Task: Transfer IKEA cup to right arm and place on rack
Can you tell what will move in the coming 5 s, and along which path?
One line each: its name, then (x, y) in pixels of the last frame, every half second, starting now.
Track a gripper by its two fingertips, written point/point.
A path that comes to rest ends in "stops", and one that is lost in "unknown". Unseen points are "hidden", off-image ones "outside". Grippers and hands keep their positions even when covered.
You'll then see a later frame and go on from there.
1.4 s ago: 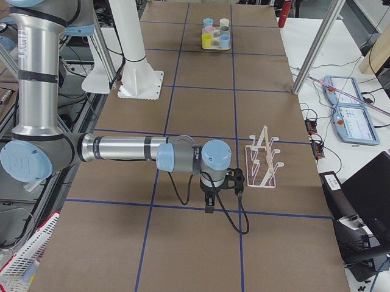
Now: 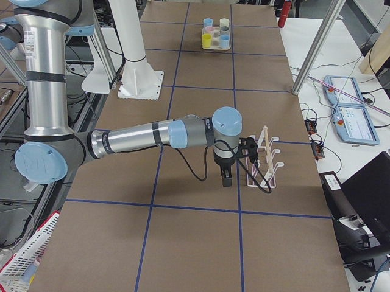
robot's left gripper: outside outside/(220, 2) (211, 5)/(211, 9) (208, 10)/(209, 14) (208, 13)/(208, 16) (209, 17)/(209, 20) (209, 19)/(209, 22) (208, 19)/(208, 22) (207, 21)/(207, 22) (207, 22)/(207, 22) (207, 17)/(207, 17)
robot's right gripper: (223, 161)/(226, 182) (222, 138)/(224, 156) (224, 125)/(226, 143) stops

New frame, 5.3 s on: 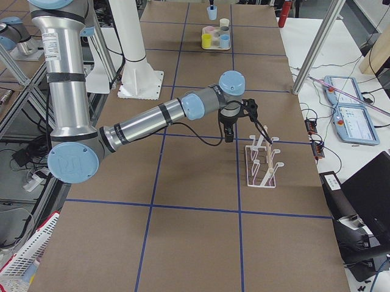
light blue cup: (212, 13) (228, 3) hidden hidden hidden (260, 1) (248, 9) (237, 14) (232, 14) (227, 14) (221, 15)
robot's left gripper: (211, 9)/(211, 9) outside outside outside outside outside (243, 13)/(243, 13) (230, 18)/(231, 18) (227, 17)/(227, 17) (222, 18)/(222, 18) (216, 19)/(216, 19)
robot's right gripper: (225, 123)/(227, 140) (229, 123)/(232, 140) (239, 126)/(244, 143) (259, 112)/(260, 129) (267, 90)/(263, 110) (261, 73)/(255, 94) (248, 60)/(242, 80) (239, 42)/(235, 63) (228, 34)/(226, 54) (218, 32)/(218, 52) (208, 28)/(208, 46)

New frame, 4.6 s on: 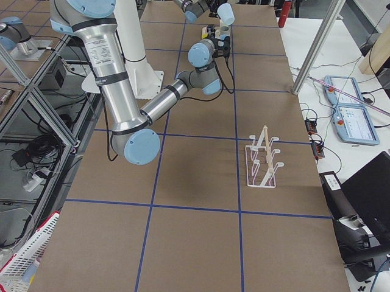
light blue cup: (226, 14) (218, 15) (211, 17) (205, 18) (202, 20) (200, 20) stops
robot's left gripper: (221, 18)/(221, 18) (213, 20)/(213, 20) (205, 23)/(205, 23) (200, 23)/(201, 23) (196, 26)/(196, 25) (193, 26)/(193, 26) (193, 28)/(194, 27) stops
robot's right gripper: (215, 31)/(215, 50) (205, 26)/(205, 44) (201, 22)/(202, 40) (202, 20)/(202, 38) (203, 18)/(204, 36) (203, 19)/(204, 36) (201, 19)/(202, 37) stops

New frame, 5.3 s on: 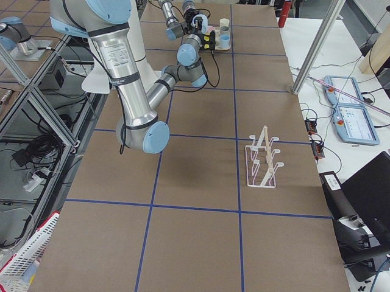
light blue cup: (200, 23) (203, 26) (209, 32) (222, 46) (236, 61) (246, 78) (243, 105) (240, 133) (238, 158) (242, 158) (246, 159)
robot's left gripper: (192, 33)/(197, 26) (190, 35)/(200, 22) (196, 33)/(205, 19) (205, 35)/(212, 20) (215, 35)/(220, 21) (221, 31)/(223, 20) (222, 26)/(224, 20) (222, 26)/(224, 20) (225, 24)/(226, 22) (232, 15)/(231, 18) (232, 12)/(232, 16)
robot's right gripper: (201, 20)/(202, 33) (202, 20)/(203, 33) (207, 28)/(208, 41) (225, 39)/(225, 53) (243, 53)/(243, 68) (248, 83)/(249, 97) (245, 111)/(247, 124) (242, 132)/(245, 145) (239, 147)/(243, 159) (238, 153)/(243, 165) (245, 150)/(249, 162)

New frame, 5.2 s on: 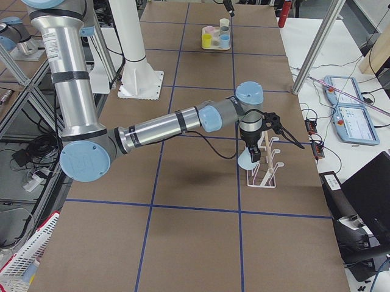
light blue cup: (247, 159) (252, 158) (254, 158) (252, 158) (253, 159) (253, 159) (255, 159) (256, 159) (255, 160) (255, 162) (255, 164)
robot's right gripper: (249, 149)/(254, 161) (257, 148)/(262, 160) (256, 147)/(261, 159) (254, 148)/(259, 160) (254, 148)/(259, 160) (255, 149)/(260, 160) (257, 149)/(262, 160) (259, 149)/(264, 161) (258, 150)/(263, 162) (257, 153)/(262, 164) (256, 155)/(261, 166)

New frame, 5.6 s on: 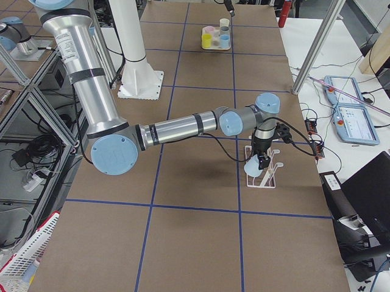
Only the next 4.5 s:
robot's left gripper: (232, 11)/(233, 16) (232, 11)/(233, 16) (232, 11)/(233, 16) (232, 11)/(232, 16) (233, 9)/(234, 13) (236, 1)/(236, 7) outside/(231, 5) (225, 2)/(223, 9) (217, 6)/(217, 12) (212, 12)/(213, 17)
robot's right gripper: (255, 157)/(261, 168) (257, 157)/(262, 169) (257, 156)/(263, 168) (257, 155)/(263, 168) (260, 150)/(267, 166) (263, 138)/(269, 155) (261, 123)/(266, 141) (260, 109)/(264, 126) (256, 96)/(259, 113) (253, 91)/(255, 107)

